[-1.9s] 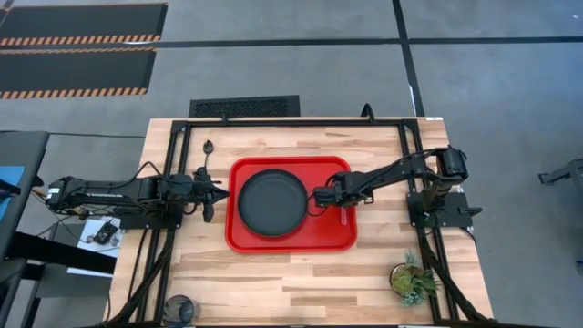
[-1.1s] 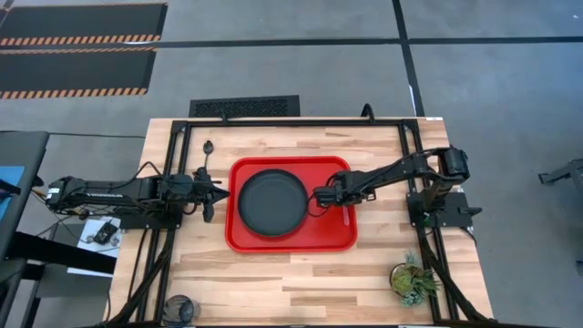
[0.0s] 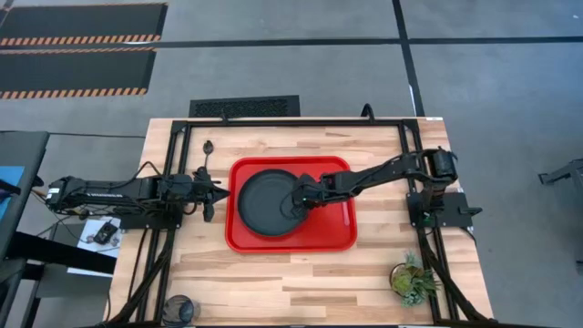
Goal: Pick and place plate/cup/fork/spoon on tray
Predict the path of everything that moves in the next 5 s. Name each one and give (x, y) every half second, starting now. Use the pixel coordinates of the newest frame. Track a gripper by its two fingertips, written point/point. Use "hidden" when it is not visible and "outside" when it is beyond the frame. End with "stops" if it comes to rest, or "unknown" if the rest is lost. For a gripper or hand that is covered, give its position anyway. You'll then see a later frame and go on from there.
robot's left gripper: (231, 194)/(231, 194) (231, 194)/(231, 194) (231, 194)/(231, 194) (231, 194)/(231, 194) (231, 194)/(231, 194) (225, 175)/(225, 175) (218, 148)/(219, 149) (207, 158)/(208, 159) (206, 165)/(214, 170) stops
robot's right gripper: (301, 200)/(302, 199) (305, 199)/(306, 199) (307, 199)/(307, 198) (310, 198)/(311, 197) (301, 192)/(301, 192) (315, 182)/(316, 182) (322, 179)/(322, 178) stops

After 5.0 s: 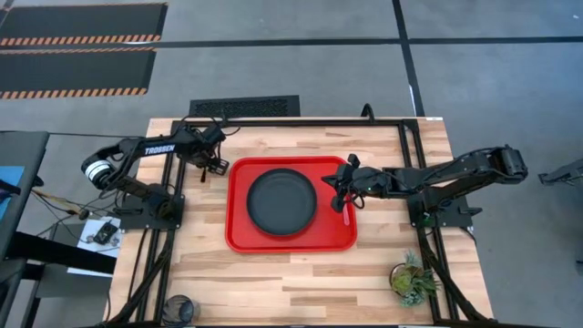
metal spoon: (206, 160) (208, 160) (209, 161) (216, 155) (229, 158) (247, 167) (264, 175) (265, 178) (266, 180) (271, 188) (275, 189)
robot's left gripper: (205, 164)/(213, 167) (206, 169)/(209, 171) (206, 167)/(207, 167) (211, 160)/(211, 160) (231, 157)/(231, 157) (259, 175)/(259, 175) (266, 184)/(266, 184) (267, 185)/(267, 185) (261, 185)/(261, 185) (258, 190)/(258, 190) (269, 193)/(269, 193)
robot's right gripper: (321, 179)/(321, 178) (321, 179)/(321, 178) (321, 179)/(321, 179) (321, 181)/(321, 180) (308, 183)/(309, 182) (278, 171)/(281, 165) (273, 162)/(279, 155) (273, 164)/(278, 158) (275, 171)/(279, 166) (275, 172)/(278, 168) (286, 178)/(290, 173)

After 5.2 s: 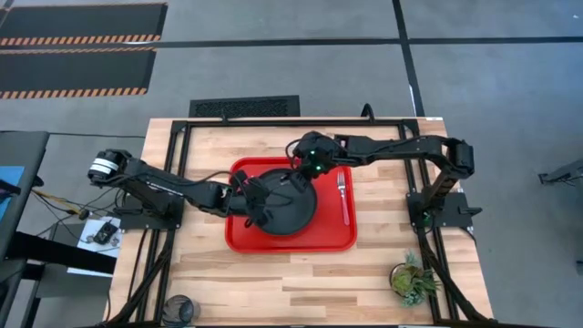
metal spoon: (276, 189) (276, 189) (277, 189) (300, 188) (322, 187) (336, 191) (334, 200) (332, 203) stops
robot's left gripper: (268, 193)/(268, 193) (270, 194)/(270, 194) (271, 193)/(271, 193) (271, 193)/(272, 194) (259, 199)/(262, 204) (258, 204)/(258, 204) stops
robot's right gripper: (288, 178)/(292, 174) (293, 179)/(298, 174) (286, 182)/(289, 179) (287, 178)/(287, 177) (316, 163)/(316, 163) (339, 177)/(339, 176) (335, 184)/(335, 183) (331, 186)/(331, 185) stops

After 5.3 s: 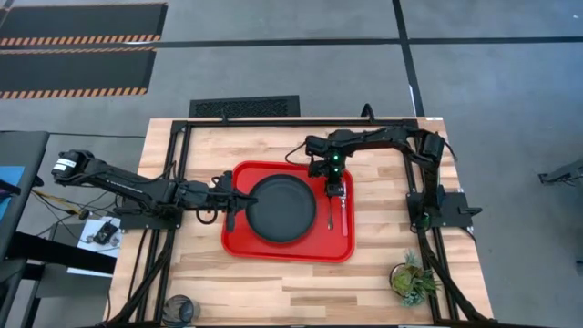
robot's left gripper: (258, 200)/(258, 200) (258, 200)/(258, 200) (258, 201)/(258, 201) (257, 200)/(257, 201) (256, 201)/(256, 201) (254, 210)/(254, 210) (234, 244)/(234, 244) (205, 280)/(205, 280) (186, 300)/(189, 307) (181, 307)/(187, 318) (184, 313)/(190, 325)
robot's right gripper: (330, 192)/(329, 185) (329, 185)/(329, 177) (337, 175)/(337, 174) (334, 171)/(334, 170) (332, 165)/(332, 164) (325, 158)/(325, 158) (314, 176)/(314, 176) (312, 183)/(312, 182) stops

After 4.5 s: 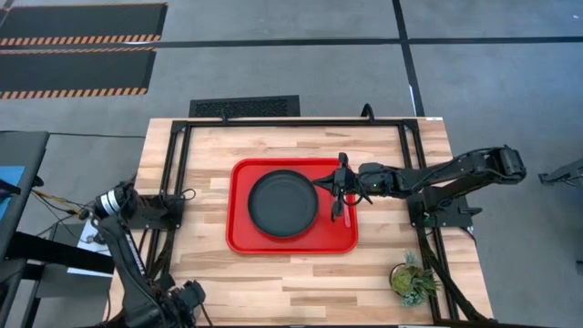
translucent gray cup: hidden hidden hidden hidden (205, 239) (208, 230) (214, 216) (213, 214) (210, 214) (216, 203) (228, 185)
robot's left gripper: (181, 307)/(187, 318) (184, 313)/(190, 325) (192, 312)/(194, 318) (210, 281)/(210, 281) (213, 261)/(213, 262) (212, 234)/(212, 234) (217, 224)/(217, 226) (212, 213)/(215, 221) (212, 220)/(214, 228) (210, 222)/(211, 223) (225, 190)/(225, 190)

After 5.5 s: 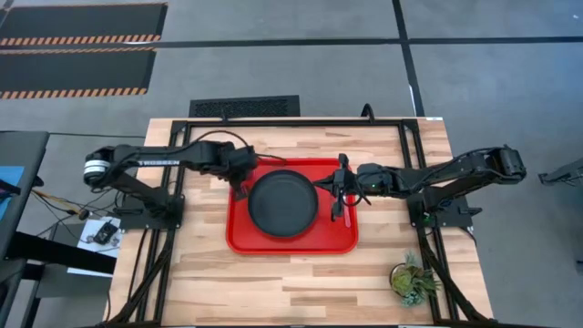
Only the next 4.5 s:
robot's left gripper: (243, 175)/(243, 175) (248, 174)/(248, 174) (249, 173)/(250, 175) (248, 170)/(249, 172) (249, 171)/(250, 173) (250, 163)/(251, 166) (254, 184)/(254, 187) (242, 193)/(242, 195) (233, 194)/(232, 196) (231, 190)/(231, 193)
robot's right gripper: (313, 184)/(313, 183) (313, 184)/(313, 183) (313, 184)/(313, 183) (313, 184)/(313, 183) (313, 184)/(313, 183) (313, 184)/(313, 183) (314, 194)/(314, 193) (334, 196)/(334, 196) (354, 186)/(354, 186) (363, 182)/(363, 182)

